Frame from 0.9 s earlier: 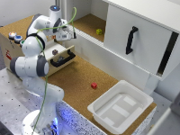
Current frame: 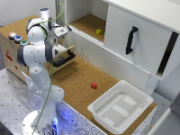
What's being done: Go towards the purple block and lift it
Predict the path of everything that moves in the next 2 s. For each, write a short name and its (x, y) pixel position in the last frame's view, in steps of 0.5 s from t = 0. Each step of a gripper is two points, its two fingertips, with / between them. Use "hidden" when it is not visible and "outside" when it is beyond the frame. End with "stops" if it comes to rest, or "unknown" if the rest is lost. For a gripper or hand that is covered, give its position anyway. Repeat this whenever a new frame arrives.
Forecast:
gripper: (57, 42)/(49, 46) (58, 45)/(51, 49) (60, 47)/(53, 51) (61, 47)/(54, 51) (59, 48)/(56, 51)

